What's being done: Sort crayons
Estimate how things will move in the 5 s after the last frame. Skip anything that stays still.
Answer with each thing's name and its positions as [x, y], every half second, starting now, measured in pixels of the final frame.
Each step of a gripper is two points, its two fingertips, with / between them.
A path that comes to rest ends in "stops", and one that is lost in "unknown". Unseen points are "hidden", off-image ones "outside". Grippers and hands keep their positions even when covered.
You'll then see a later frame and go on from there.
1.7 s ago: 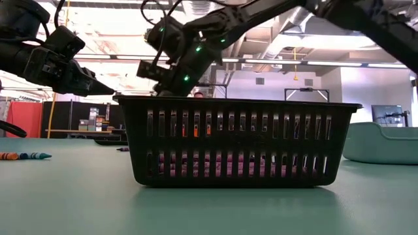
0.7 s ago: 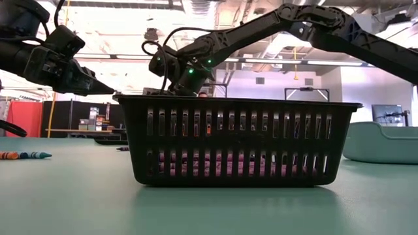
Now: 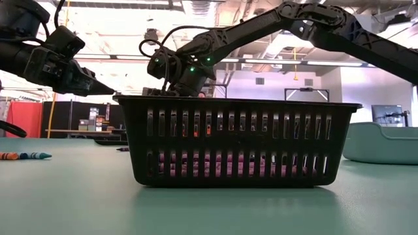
teal crayon: hidden hidden hidden hidden [200, 86] [288, 42] [373, 88] hidden hidden hidden hidden
robot's right gripper: [158, 152]/[156, 150] [169, 157]/[166, 156] [172, 161]/[172, 160] [172, 162]/[173, 162] [194, 102]/[194, 102] [291, 24]/[291, 25] [372, 91]/[371, 92] [391, 122]/[386, 123] [351, 92]/[348, 93] [312, 106]/[314, 106] [302, 136]/[304, 136]

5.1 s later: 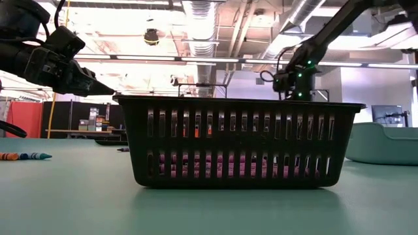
purple crayon: hidden hidden hidden hidden hidden hidden [289, 12] [270, 30] [238, 60] [214, 90] [220, 122]
robot's right gripper: [300, 139]/[302, 138] [305, 148]/[309, 147] [306, 149]/[309, 148] [308, 155]/[311, 155] [302, 144]/[302, 144] [267, 100]/[267, 100] [252, 25]/[252, 25] [251, 1]/[250, 2] [210, 58]/[210, 59] [195, 101]/[193, 107] [177, 75]/[176, 81]

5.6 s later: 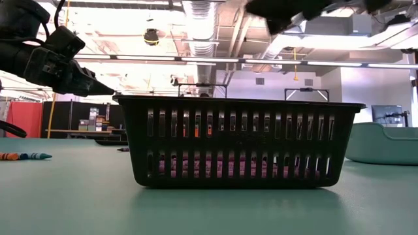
purple crayon: [133, 149] [133, 149] [133, 149] [133, 149] [133, 149] [133, 149] [133, 149] [135, 149] hidden hidden [236, 69]
robot's left gripper: [112, 93]/[110, 92] [109, 93]/[108, 91] [117, 78]/[117, 76] [125, 87]/[126, 86] [127, 117]/[134, 116] [138, 141]/[144, 141] [136, 152]/[142, 153] [138, 153]/[138, 153] [170, 106]/[171, 105] [189, 55]/[189, 53] [240, 66]/[241, 63]
robot's right gripper: [254, 0]/[246, 10] [252, 13]/[247, 21] [253, 13]/[247, 20] [257, 22]/[250, 26] [245, 29]/[240, 31] [239, 36]/[234, 39] [239, 38]/[233, 40] [239, 37]/[234, 40] [242, 45]/[236, 46] [242, 42]/[236, 44] [243, 39]/[236, 41]

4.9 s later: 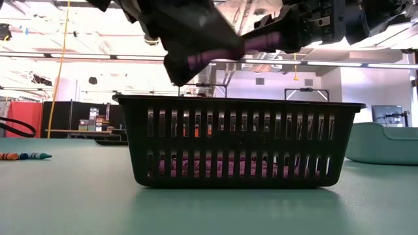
purple crayon: [234, 50] [243, 142] [245, 160] [245, 161] stops
teal crayon: [27, 156] [27, 156] [27, 156] [27, 156] [27, 156] [37, 154] [54, 138] [91, 73] [156, 53] [220, 33] [287, 52]
robot's left gripper: [239, 52]/[239, 49] [237, 73]/[238, 61] [158, 64]/[155, 57] [65, 122]/[58, 125] [42, 158]/[35, 160] [39, 162]/[38, 162] [90, 147]/[90, 147] [128, 60]/[127, 60] outside [224, 15]/[224, 14] [311, 47]/[311, 46]
robot's right gripper: [243, 39]/[236, 41] [244, 42]/[237, 44] [244, 42]/[237, 44] [245, 43]/[238, 45] [245, 43]/[238, 45] [245, 43]/[238, 45] [251, 36]/[242, 39] outside outside outside outside

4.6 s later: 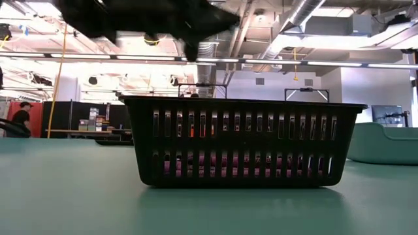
teal crayon: [233, 29] [300, 57] [368, 85] hidden hidden hidden hidden hidden hidden hidden hidden
robot's left gripper: [240, 23]/[240, 21] [328, 51]/[328, 50] [378, 61]/[378, 59] [378, 91]/[385, 84] [277, 111]/[280, 110] [160, 85]/[155, 87] outside outside outside outside outside

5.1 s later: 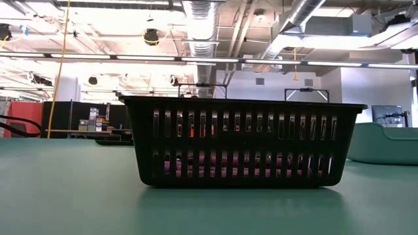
teal crayon: hidden hidden hidden hidden hidden hidden [86, 74] [190, 60] [304, 72] hidden hidden
robot's left gripper: outside outside outside outside outside outside [25, 113]/[24, 113] [196, 47]/[196, 47] [313, 65]/[313, 64] [389, 95]/[390, 95] [375, 114]/[386, 108]

